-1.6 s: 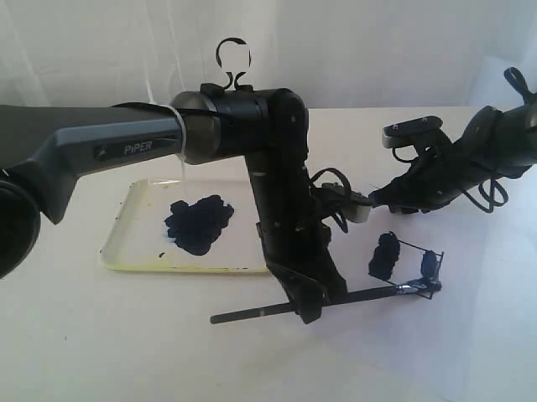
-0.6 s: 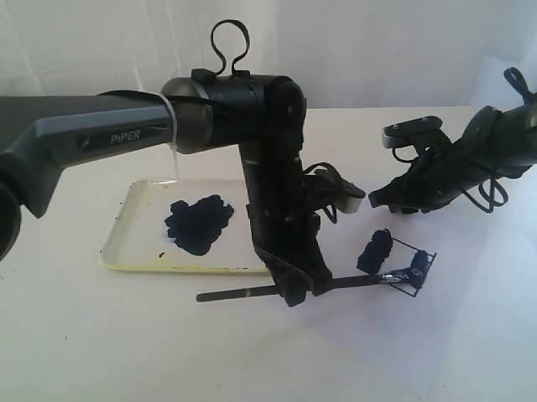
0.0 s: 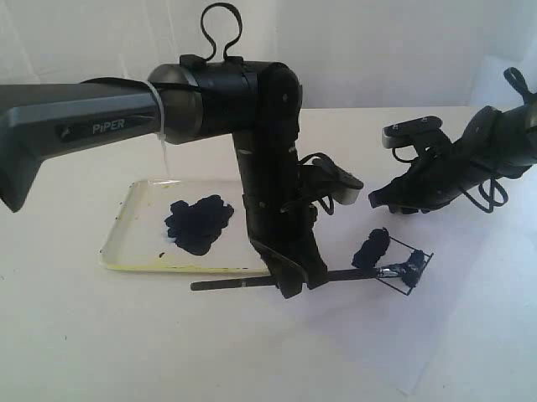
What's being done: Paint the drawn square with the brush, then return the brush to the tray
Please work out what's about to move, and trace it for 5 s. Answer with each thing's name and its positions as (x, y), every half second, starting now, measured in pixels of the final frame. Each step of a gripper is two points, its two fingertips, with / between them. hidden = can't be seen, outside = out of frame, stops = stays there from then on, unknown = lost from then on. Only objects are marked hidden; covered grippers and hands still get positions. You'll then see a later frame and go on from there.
black paintbrush: (304, 278) (300, 283) (297, 287) (294, 289) (293, 279) (292, 270) (305, 270) (315, 276) (315, 282) stops
robot's left gripper: (286, 285)/(295, 295) (274, 303)/(283, 313) (273, 298)/(282, 309) (275, 300)/(284, 310) (273, 267)/(283, 274) (278, 277)/(289, 285) (288, 285)/(298, 292) (305, 286)/(316, 293) (299, 297)/(309, 304) (294, 296)/(304, 303) (284, 282)/(295, 289)

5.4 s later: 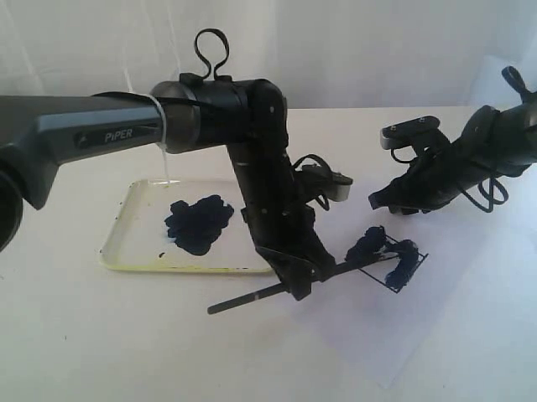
black paintbrush: (311, 278) (302, 279) (298, 279) (300, 281) (301, 282) (304, 278) (307, 270) (309, 283) (299, 278) (309, 286) (294, 276)
robot's left gripper: (296, 289)/(306, 297) (288, 298)/(299, 305) (286, 292)/(296, 299) (290, 294)/(300, 301) (300, 300)/(310, 307) (284, 278)/(293, 286) (287, 274)/(297, 282) (293, 295)/(303, 305) (281, 288)/(291, 297) (290, 295)/(300, 304) (274, 285)/(283, 295)

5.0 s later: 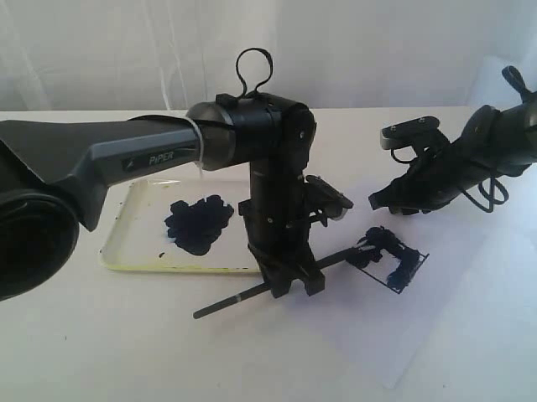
black paintbrush: (294, 276) (300, 284) (285, 287) (274, 278) (282, 235) (263, 263) (263, 275) (259, 285) (271, 296) (253, 276) (274, 260)
robot's left gripper: (274, 285)/(283, 295) (283, 291)/(292, 302) (268, 294)/(277, 305) (255, 287)/(263, 298) (255, 245)/(264, 256) (240, 272)/(248, 283) (239, 283)/(246, 295) (235, 290)/(242, 302) (246, 300)/(253, 313) (227, 278)/(233, 291) (251, 262)/(257, 275)

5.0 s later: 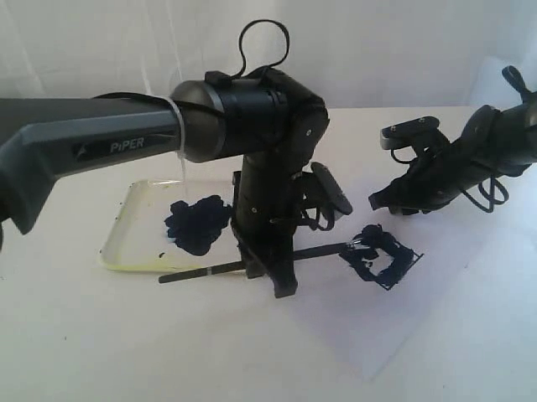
black paintbrush: (274, 260) (275, 263) (276, 266) (277, 267) (276, 262) (275, 257) (275, 248) (285, 248) (284, 239) (282, 234) (285, 241)
robot's left gripper: (251, 262)/(257, 275) (251, 270)/(257, 283) (249, 274)/(254, 287) (246, 251)/(249, 266) (249, 257)/(252, 271) (249, 246)/(252, 261) (244, 236)/(245, 251) (256, 237)/(257, 252) (249, 232)/(250, 246) (248, 225)/(249, 239) (257, 231)/(258, 246)

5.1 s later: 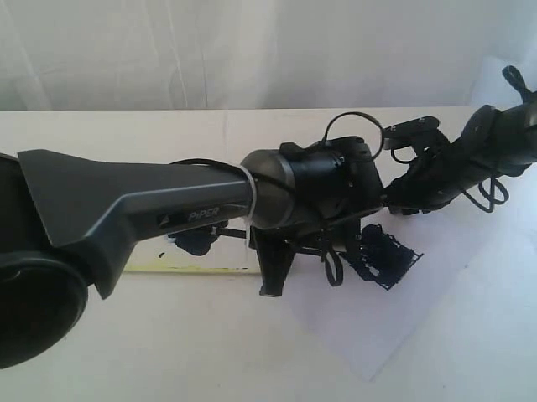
black paintbrush: (285, 243) (280, 236) (286, 241) (290, 247) (292, 245) (277, 251) (264, 256) (257, 249) (261, 248) (274, 256) (276, 244)
robot's left gripper: (252, 228)/(253, 243) (253, 225)/(254, 239) (242, 220)/(243, 235) (253, 238)/(254, 253) (252, 237)/(253, 253) (240, 246)/(241, 262) (236, 246)/(237, 261) (223, 234)/(224, 249) (238, 241)/(238, 257) (239, 243)/(240, 258) (243, 236)/(244, 251)

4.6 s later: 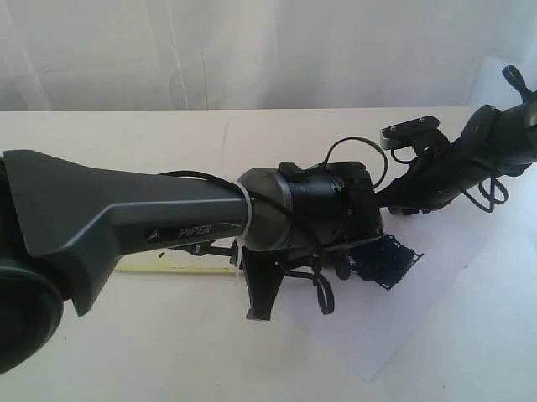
black paintbrush: (275, 257) (276, 242) (276, 232) (267, 226) (198, 213) (98, 227) (90, 242) (91, 248) stops
robot's left gripper: (240, 246)/(240, 261) (243, 231)/(244, 246) (244, 221)/(244, 237) (238, 230)/(240, 245) (155, 206)/(159, 220) (65, 235)/(71, 245) (55, 244)/(59, 255) (47, 234)/(59, 269) (64, 201)/(79, 226) (71, 169)/(74, 170) (2, 209)/(5, 209)
robot's right gripper: (423, 196)/(443, 193) (423, 196)/(443, 193) (421, 194)/(445, 191) (418, 167)/(461, 160) (424, 132)/(471, 130) (424, 133)/(471, 132) (424, 133)/(471, 131) (424, 133)/(471, 132) (417, 156)/(463, 155) (446, 182)/(448, 182) (477, 186)/(478, 186)

